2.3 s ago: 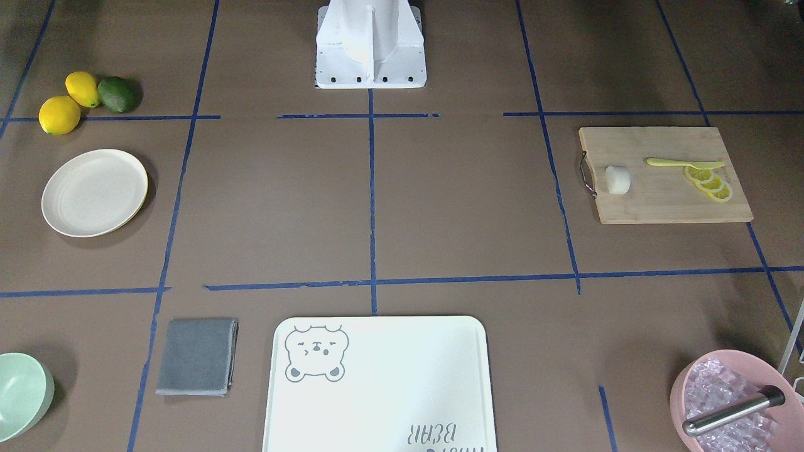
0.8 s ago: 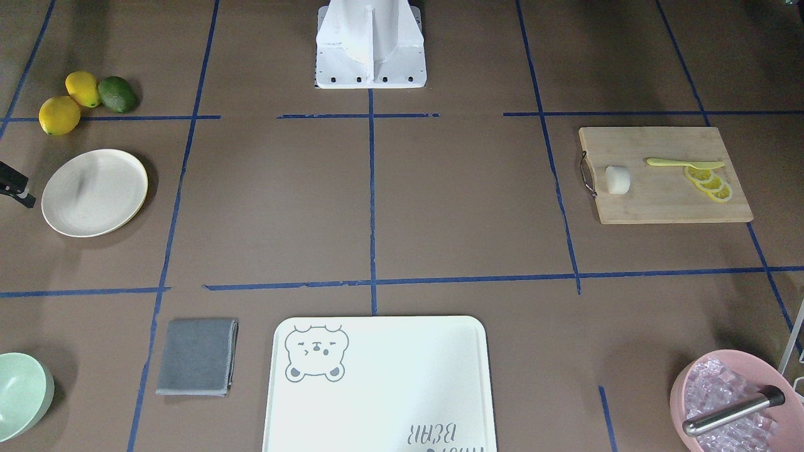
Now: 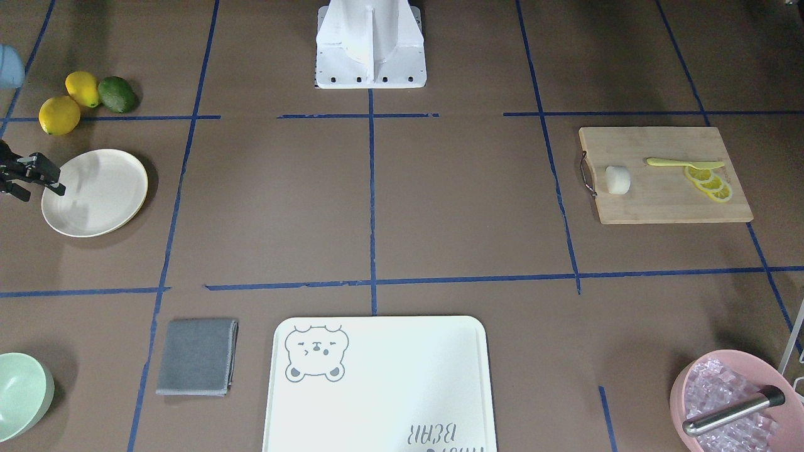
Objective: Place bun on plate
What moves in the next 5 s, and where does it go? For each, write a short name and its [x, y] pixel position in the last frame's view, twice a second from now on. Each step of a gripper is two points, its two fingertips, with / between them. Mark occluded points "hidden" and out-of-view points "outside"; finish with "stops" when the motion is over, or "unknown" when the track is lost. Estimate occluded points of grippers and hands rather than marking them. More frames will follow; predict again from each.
round white plate: [94, 192] [100, 192] [128, 197] [160, 202] [243, 207] [304, 204] [360, 200] [379, 198] stops
robot's right gripper: [62, 193]/[28, 199] [58, 196]/[46, 198] [61, 196]/[59, 197] [113, 208]/[111, 208] [232, 211]/[230, 211] [318, 199]/[316, 199] [335, 196]/[334, 196] [335, 206]/[315, 207] [270, 230]/[223, 229] [126, 230]/[70, 235] outside

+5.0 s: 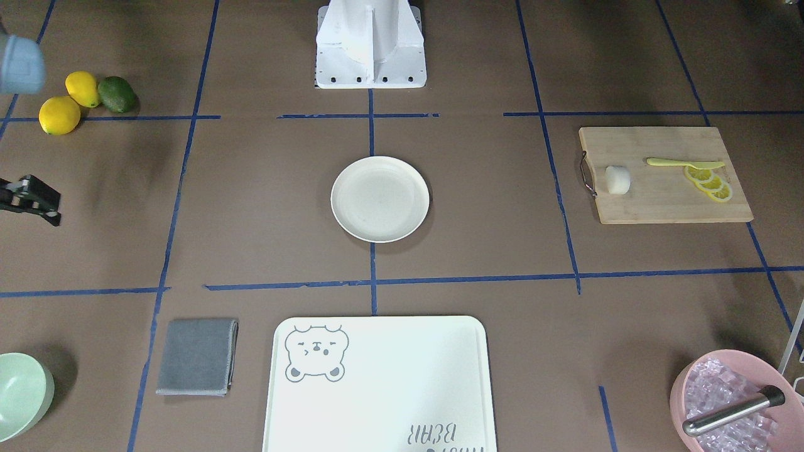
small white bun: [617, 180] [617, 180] [617, 180] [617, 180] [617, 180] [617, 180] [617, 180] [602, 180] [585, 181] [477, 186] [400, 189]
robot's left gripper: outside outside outside [787, 192]/[738, 177] [696, 195]/[653, 189] [648, 189]/[607, 184] [633, 186]/[607, 183] [625, 185]/[609, 183] [595, 183]/[579, 181] [491, 187]/[474, 187] [399, 191]/[382, 191]

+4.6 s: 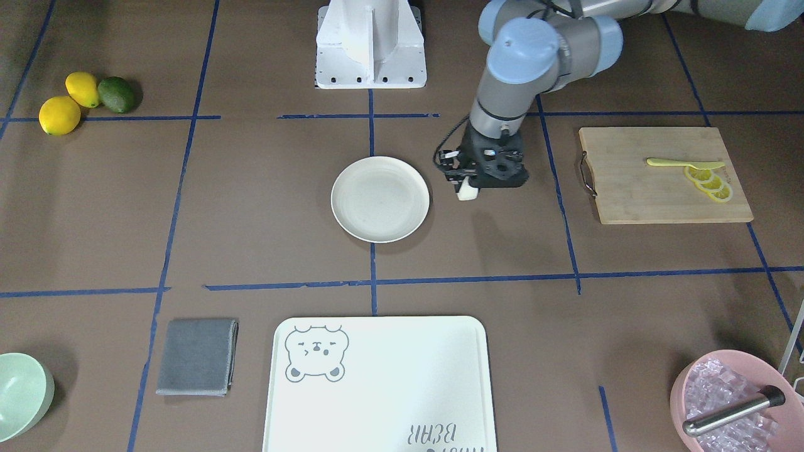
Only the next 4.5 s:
small white bun: [466, 187] [392, 189] [381, 194] stops
robot's left gripper: [478, 188]/[461, 187] [395, 192]/[378, 193] [393, 200]/[370, 201] [405, 193]/[362, 194] [526, 189]/[480, 182] [740, 195]/[688, 179] outside/[801, 160] outside outside outside

